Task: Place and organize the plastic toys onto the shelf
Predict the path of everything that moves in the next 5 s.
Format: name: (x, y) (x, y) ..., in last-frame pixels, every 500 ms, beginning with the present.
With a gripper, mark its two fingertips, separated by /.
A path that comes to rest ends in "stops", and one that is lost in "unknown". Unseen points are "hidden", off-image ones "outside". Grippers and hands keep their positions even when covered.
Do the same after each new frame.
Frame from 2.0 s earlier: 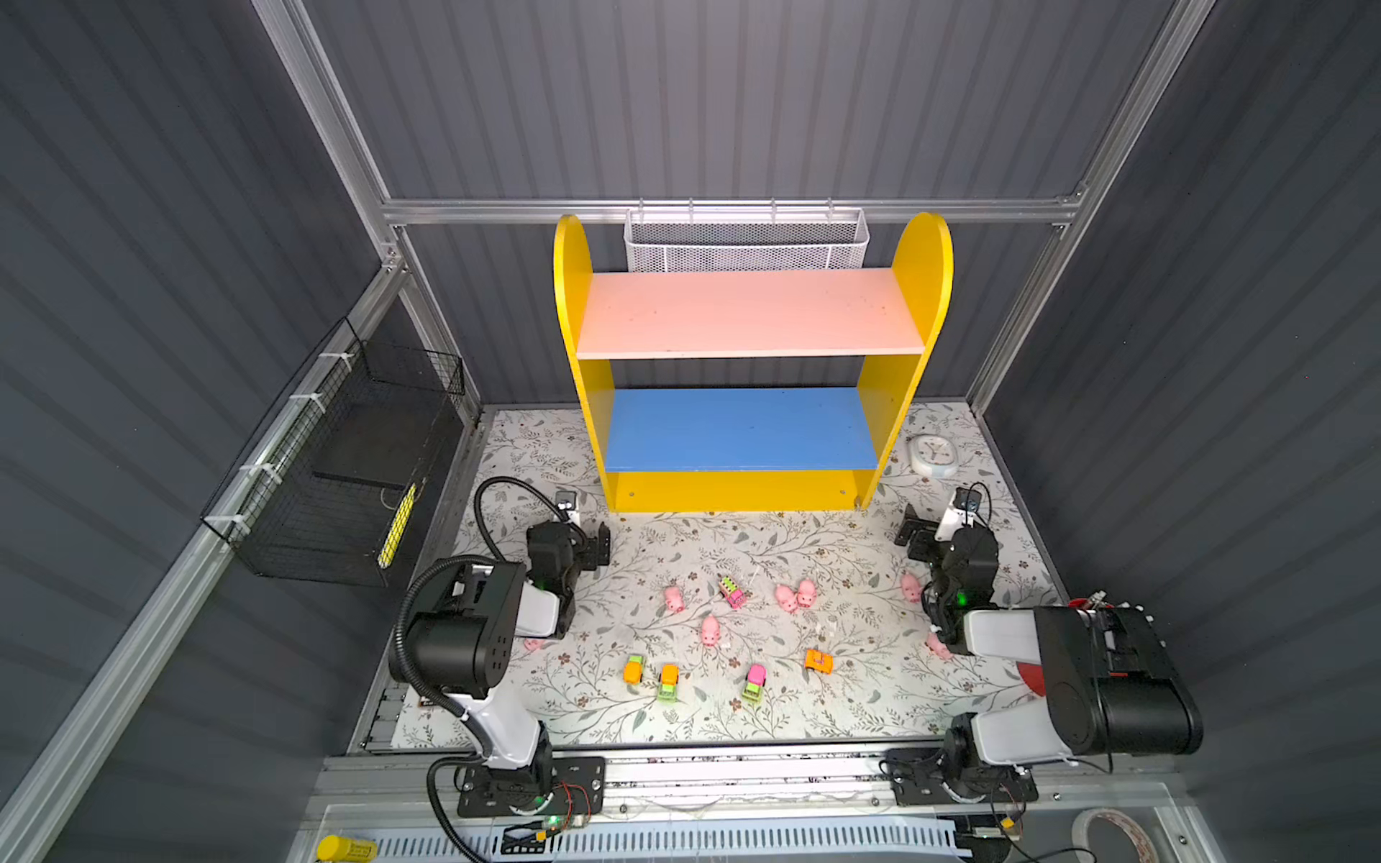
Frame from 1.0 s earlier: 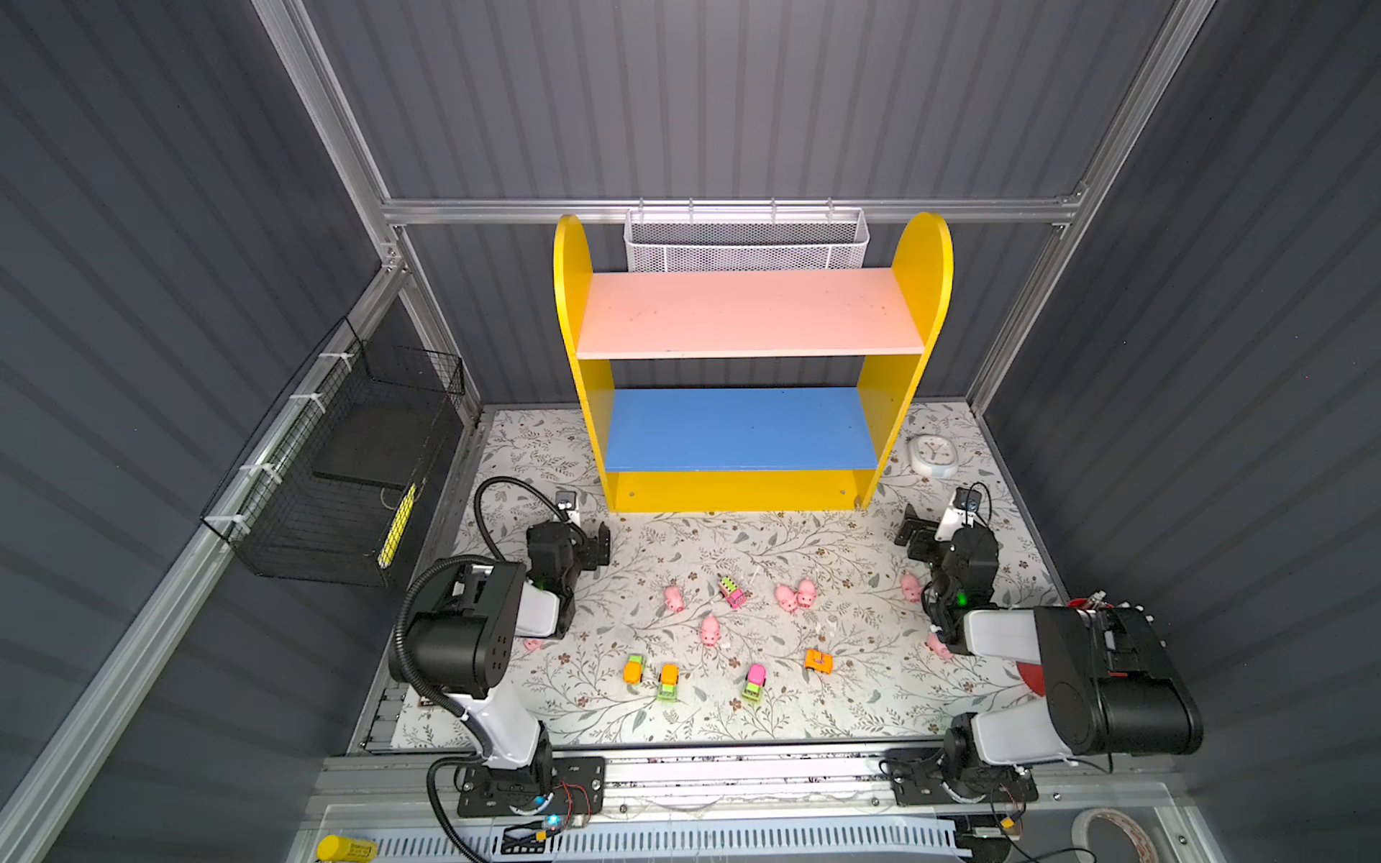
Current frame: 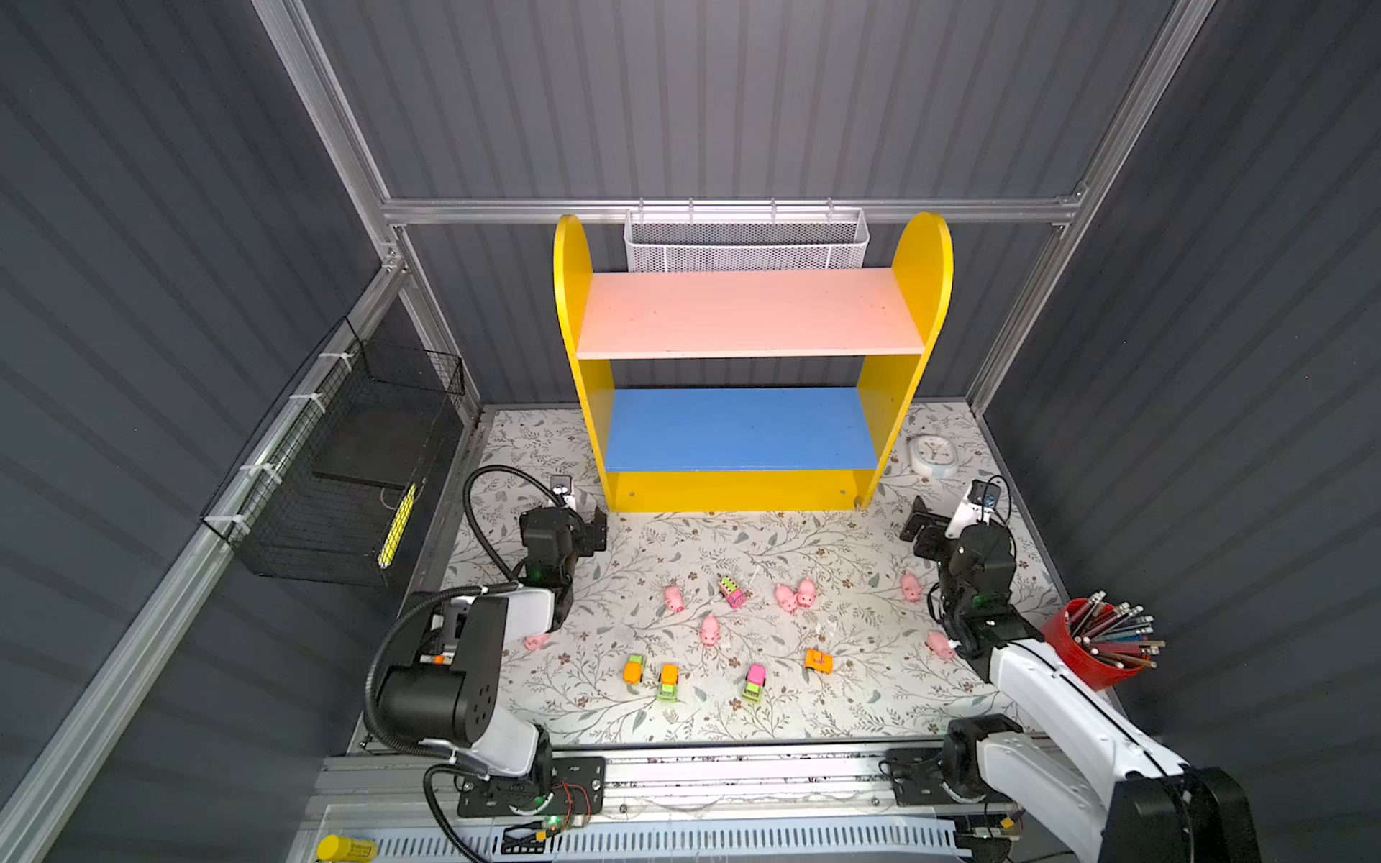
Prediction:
robot's left gripper: (545, 508)/(597, 509) (583, 494)/(638, 499) (625, 536)/(680, 544) (654, 557)/(709, 568) (641, 576)/(697, 585) (639, 587)/(695, 596) (631, 579)/(688, 586) (620, 581)/(679, 588) stops
robot's right gripper: (917, 499)/(976, 513) (887, 518)/(945, 530) (865, 549)/(921, 563) (860, 569)/(915, 580) (831, 613)/(875, 617) (804, 645)/(847, 646) (785, 652)/(824, 652) (784, 657)/(819, 659) (790, 664)/(829, 664) (806, 679)/(847, 673) (803, 679)/(834, 669)

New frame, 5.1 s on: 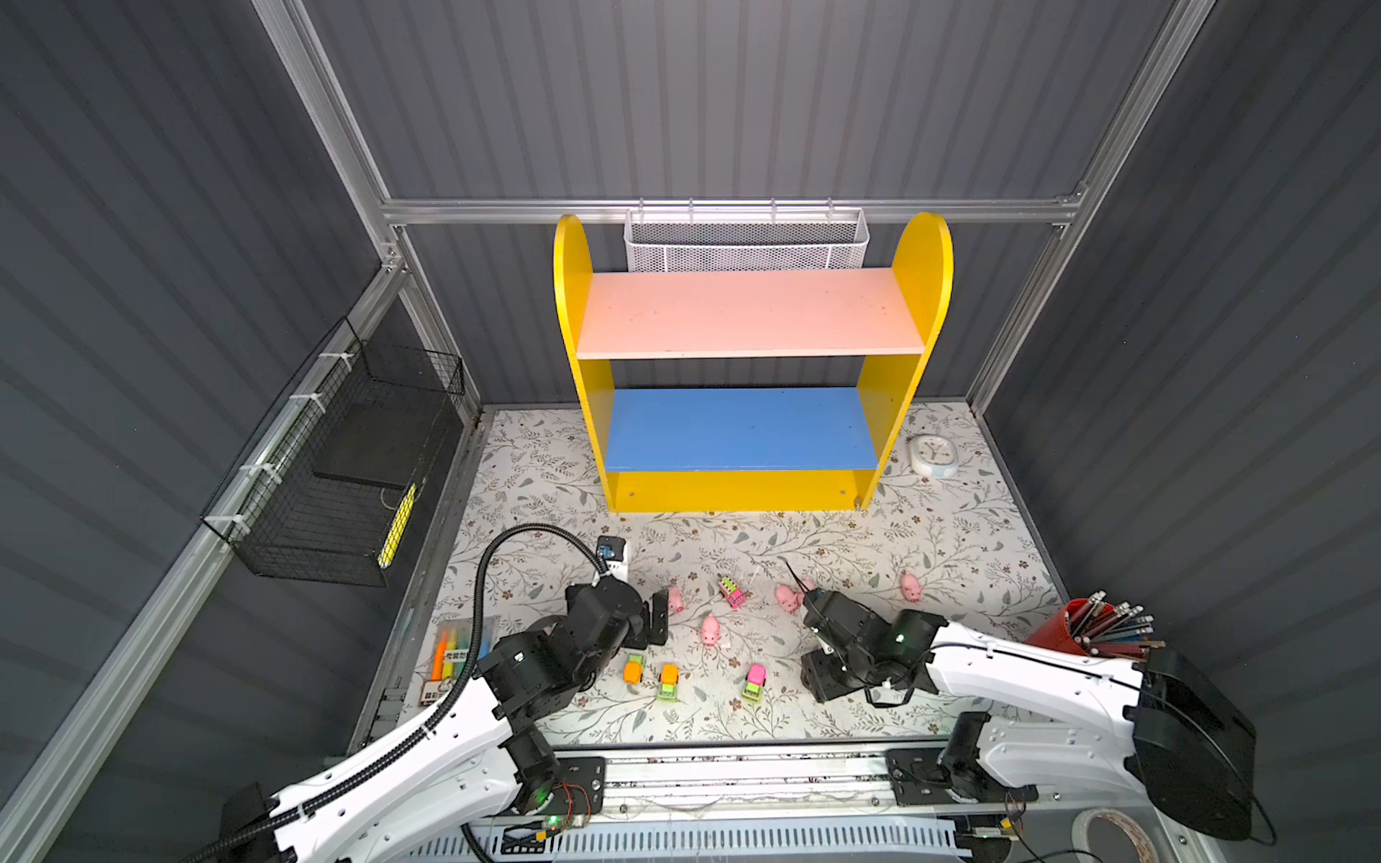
orange toy truck: hidden (814, 669) hidden hidden hidden (811, 669) (812, 643) (819, 552) (838, 434) (863, 328) (863, 326)
robot's left gripper: (608, 587)/(667, 594) (601, 592)/(660, 600) (600, 592)/(660, 600) (604, 593)/(663, 602) (606, 593)/(665, 601) (597, 595)/(657, 602) (600, 593)/(659, 602) (635, 557)/(694, 571) (676, 520)/(734, 542) stops
robot's right gripper: (803, 681)/(832, 671) (805, 683)/(824, 675) (802, 681)/(824, 671) (799, 686)/(828, 674) (801, 676)/(828, 667) (801, 676)/(819, 670) (797, 655)/(812, 650) (814, 558)/(831, 554) (831, 437)/(850, 434) (849, 335)/(869, 333) (850, 329)/(869, 328)

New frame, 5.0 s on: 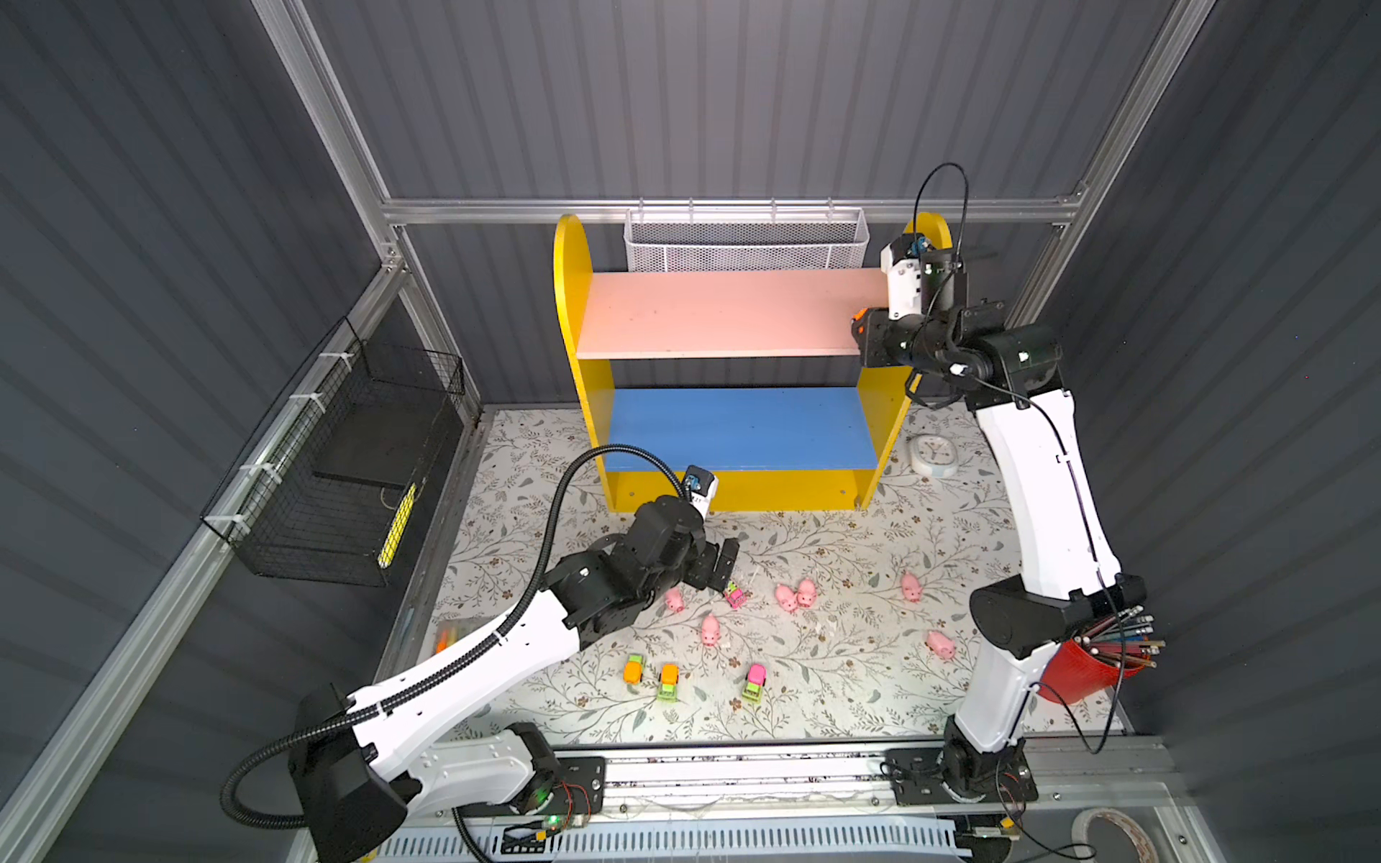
robot's left gripper: (680, 517)/(736, 543) (679, 516)/(736, 543) (681, 514)/(737, 540) (681, 511)/(737, 537) (678, 512)/(734, 538) (675, 512)/(732, 538) (674, 512)/(732, 537) (669, 508)/(728, 533) (656, 526)/(715, 546) (628, 582)/(685, 595) (604, 614)/(660, 618)
robot's right gripper: (850, 329)/(869, 328) (862, 329)/(882, 328) (862, 330)/(882, 329) (859, 328)/(883, 327) (851, 323)/(888, 324) (846, 322)/(888, 323) (854, 315)/(899, 315) (855, 330)/(904, 328) (850, 414)/(899, 407) (824, 525)/(868, 517) (787, 617)/(829, 608)

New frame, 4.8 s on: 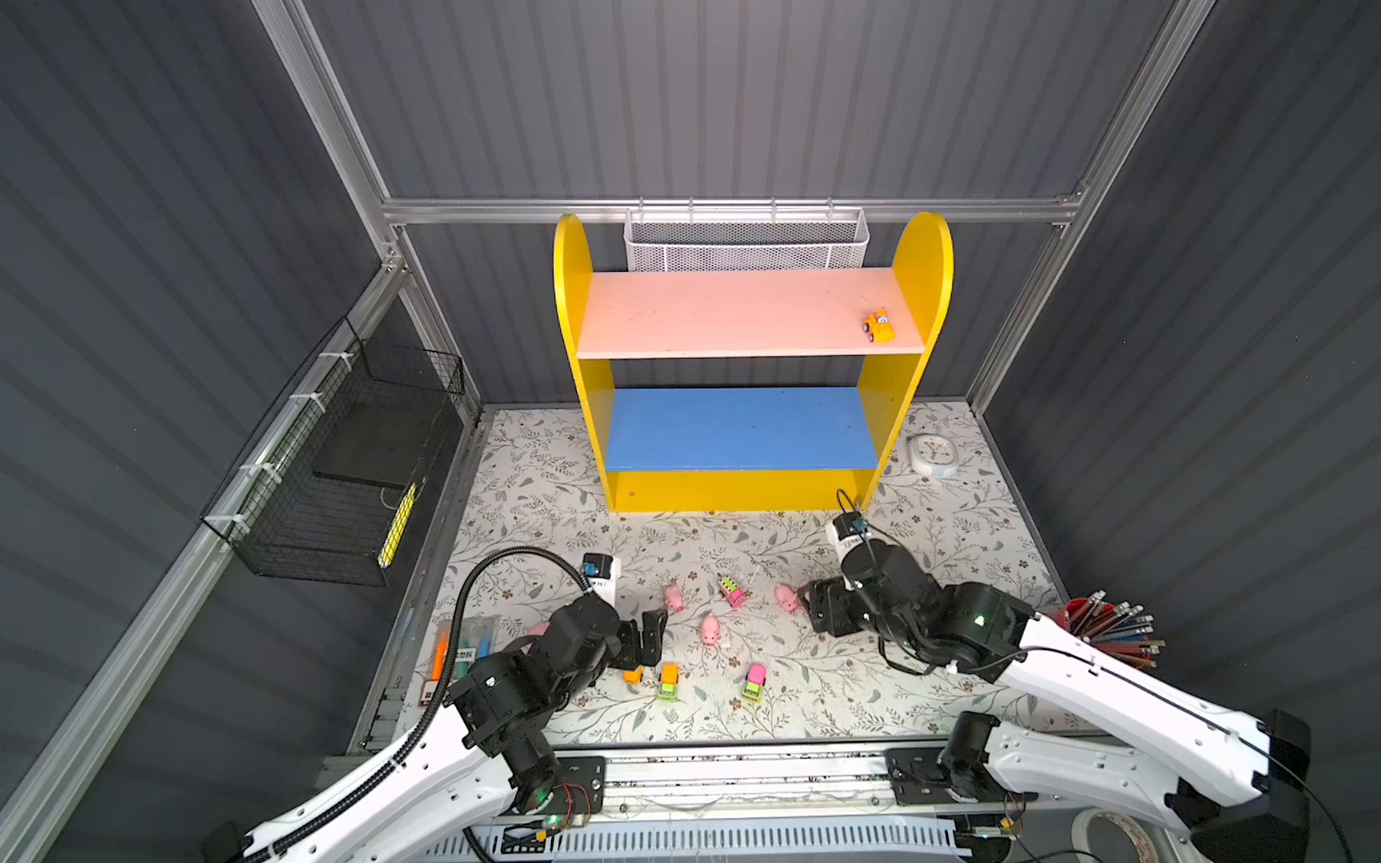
robot's right gripper: (799, 594)/(840, 584) (760, 646)/(802, 637) (733, 677)/(774, 668) (727, 684)/(767, 677) (729, 682)/(764, 678) (737, 675)/(764, 673) stops

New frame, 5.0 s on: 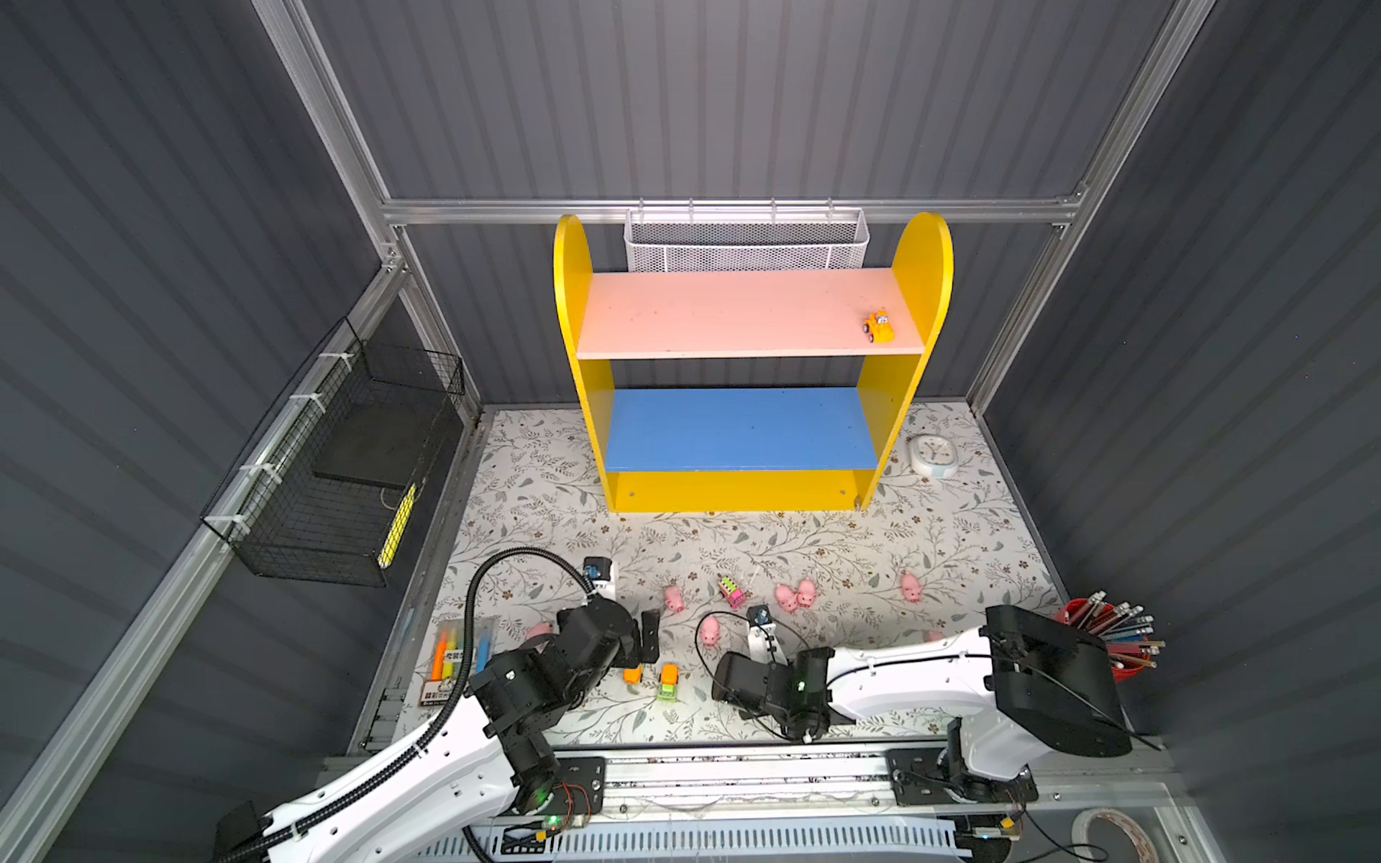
robot's left gripper: (601, 611)/(658, 614) (601, 611)/(658, 615) (608, 599)/(666, 605) (645, 539)/(705, 555) (687, 493)/(746, 518) (707, 470)/(765, 500) (703, 463)/(763, 491) (697, 471)/(756, 499) (692, 470)/(752, 497) stops
robot's right gripper: (742, 682)/(764, 678) (744, 681)/(762, 678) (766, 646)/(784, 643) (816, 548)/(836, 547) (834, 443)/(855, 441) (837, 327)/(860, 325) (815, 304)/(836, 302) stops

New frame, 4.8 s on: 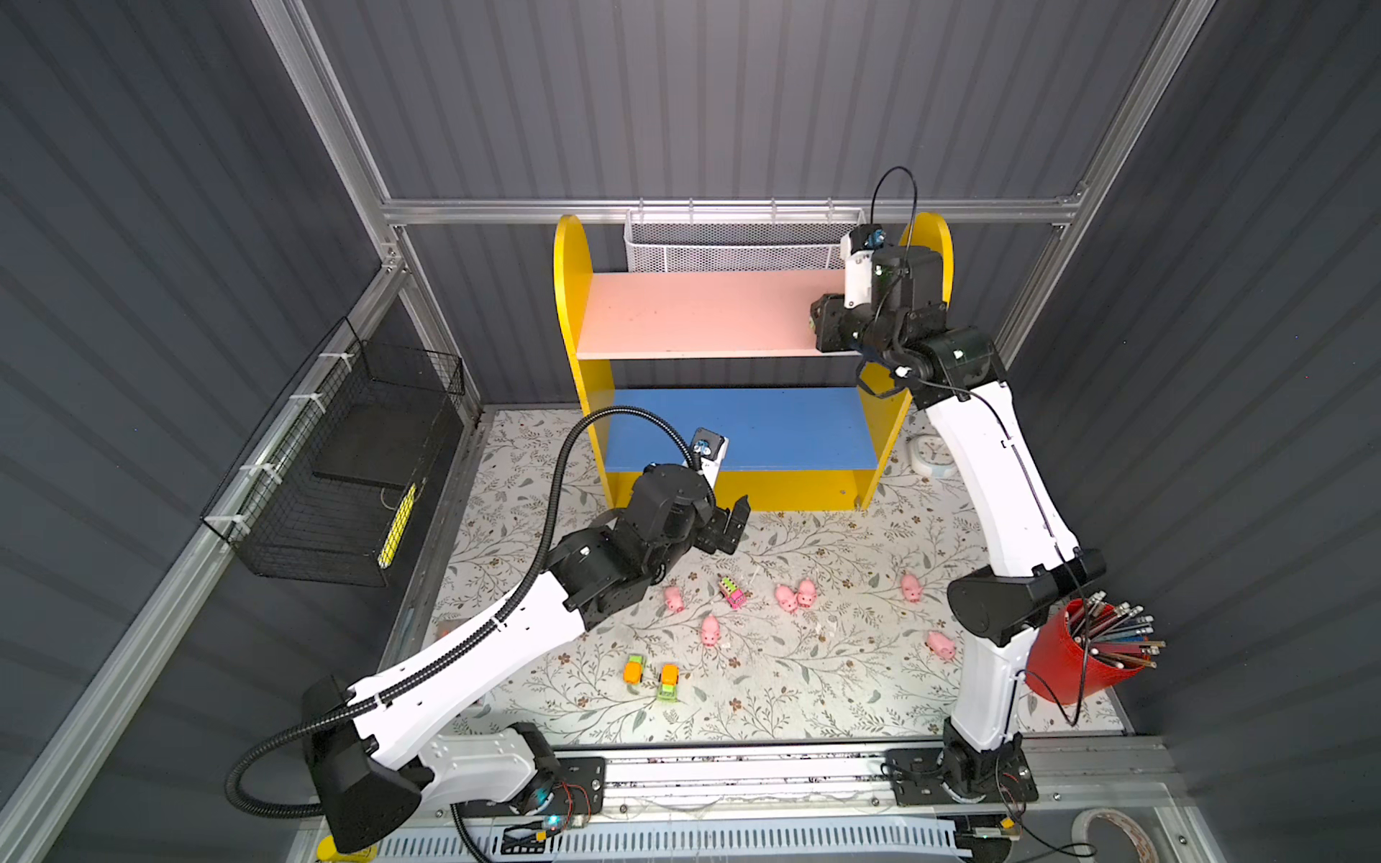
pink and green toy truck: hidden hidden hidden hidden hidden hidden (820, 313) (830, 317) (848, 325) (840, 338) (833, 341)
robot's right gripper: (809, 309)/(830, 308) (808, 310)/(830, 309) (804, 316)/(828, 316) (803, 313)/(830, 313) (803, 308)/(834, 308) (800, 314)/(831, 315) (802, 318)/(827, 318) (804, 319)/(823, 319) (838, 322)/(858, 322) (827, 349)/(847, 348) (820, 350)/(839, 349)

